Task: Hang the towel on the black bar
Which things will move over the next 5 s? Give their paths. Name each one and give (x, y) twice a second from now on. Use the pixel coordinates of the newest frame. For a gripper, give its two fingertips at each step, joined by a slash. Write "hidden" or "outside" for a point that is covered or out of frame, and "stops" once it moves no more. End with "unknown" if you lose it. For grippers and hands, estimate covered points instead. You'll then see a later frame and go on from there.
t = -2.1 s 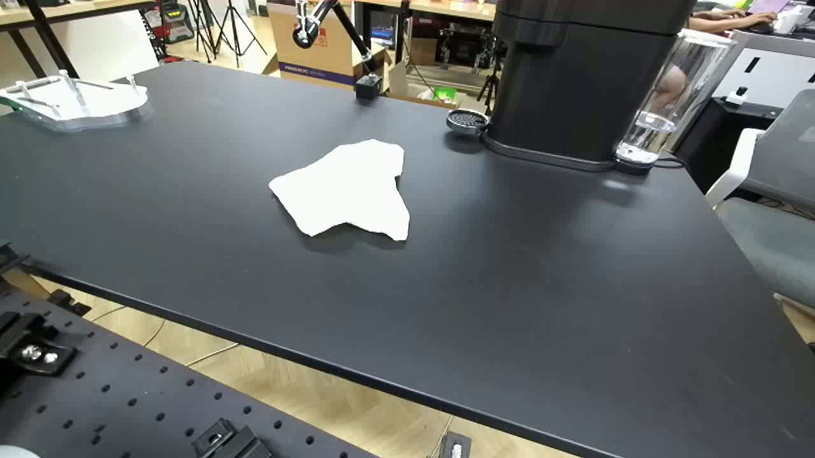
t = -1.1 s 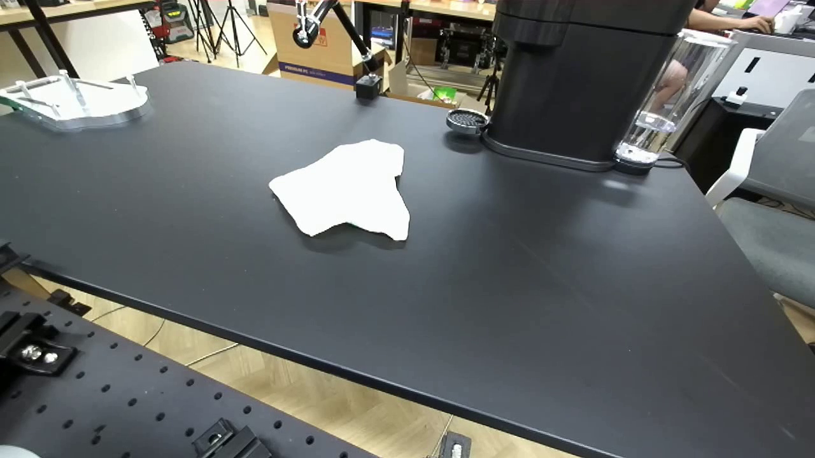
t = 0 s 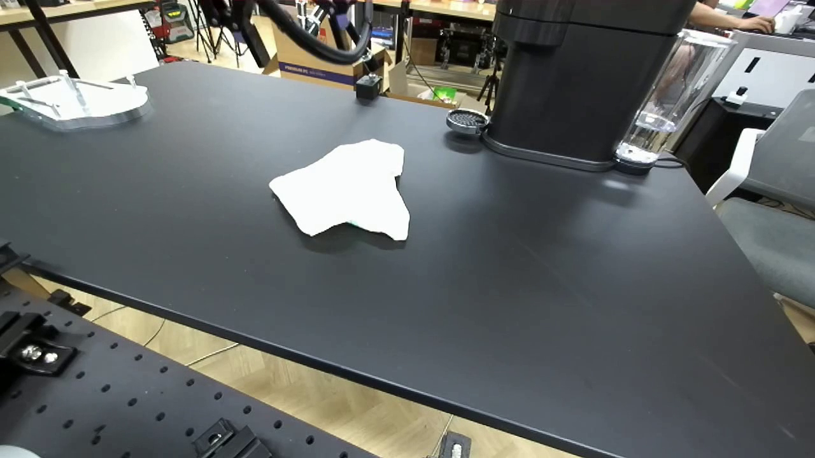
white towel with green pattern: (346, 190) (346, 190) (346, 190) (346, 190) (348, 192) (356, 191) (378, 158) (403, 92) (393, 45) (351, 23) (326, 23)
black two-finger gripper: (264, 65)/(345, 53) (270, 81)/(348, 69) (291, 153)/(362, 152) (313, 181)/(374, 183) (334, 195)/(368, 200) (354, 186)/(362, 189) (379, 125)/(385, 127) outside outside outside outside

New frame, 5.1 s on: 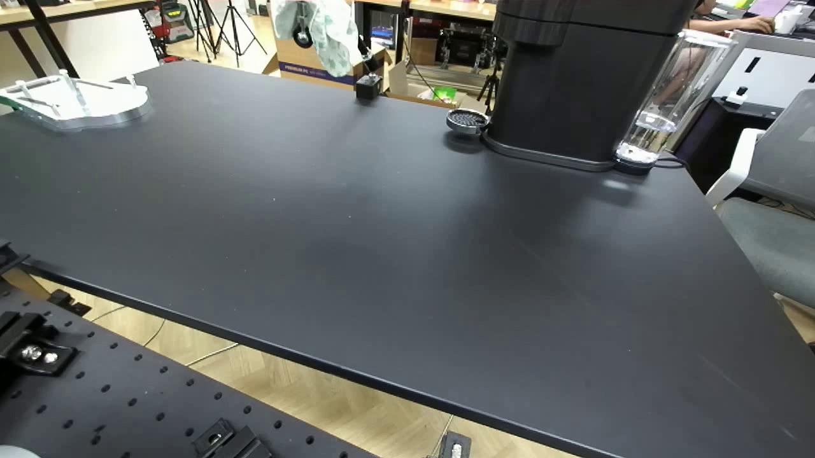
white towel with green pattern: (321, 25) (316, 28) (312, 25) (313, 24) (313, 23) (304, 69) (297, 110) (295, 126) (293, 142) stops

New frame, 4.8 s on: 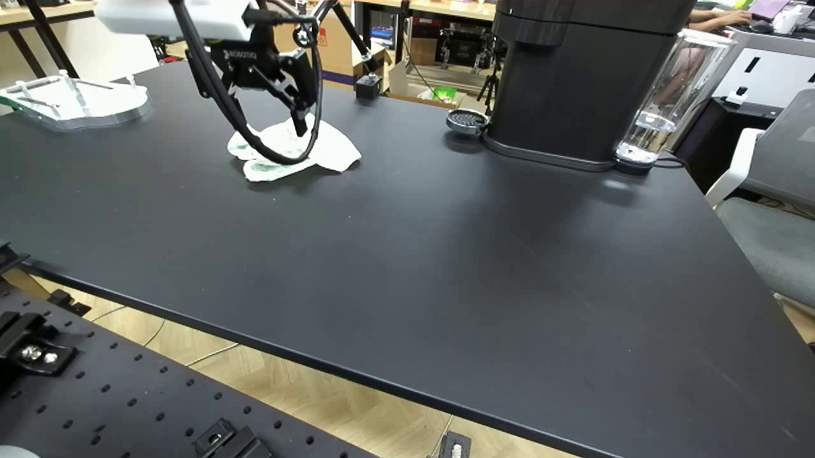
white towel with green pattern: (293, 146) (293, 146) (293, 146) (298, 148) (303, 149) (316, 148) (346, 132) (384, 90) (364, 67) (352, 58) (340, 49)
black two-finger gripper: (241, 129)/(302, 135) (237, 137)/(295, 144) (233, 146)/(288, 154) (254, 155)/(291, 160) (274, 163)/(294, 166) (299, 149)/(306, 150) (336, 60)/(344, 59) outside outside outside outside

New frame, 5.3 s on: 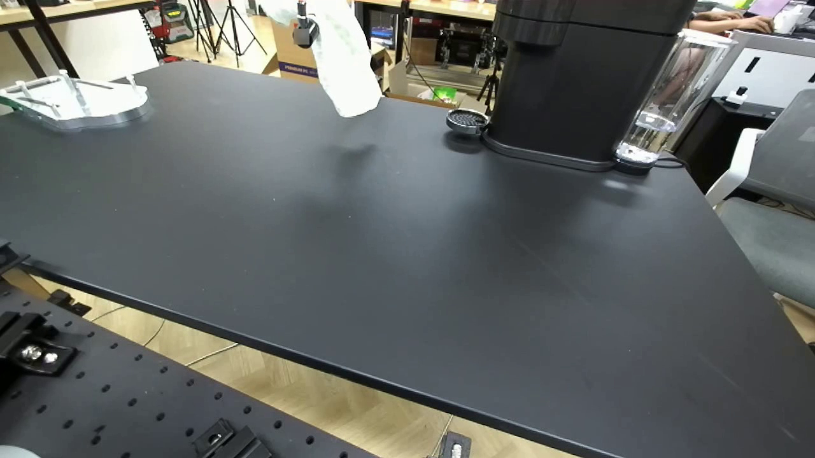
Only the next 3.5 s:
white towel with green pattern: (334, 45) (333, 42) (298, 27) (305, 29) (312, 32) (325, 50) (327, 64) (321, 64)

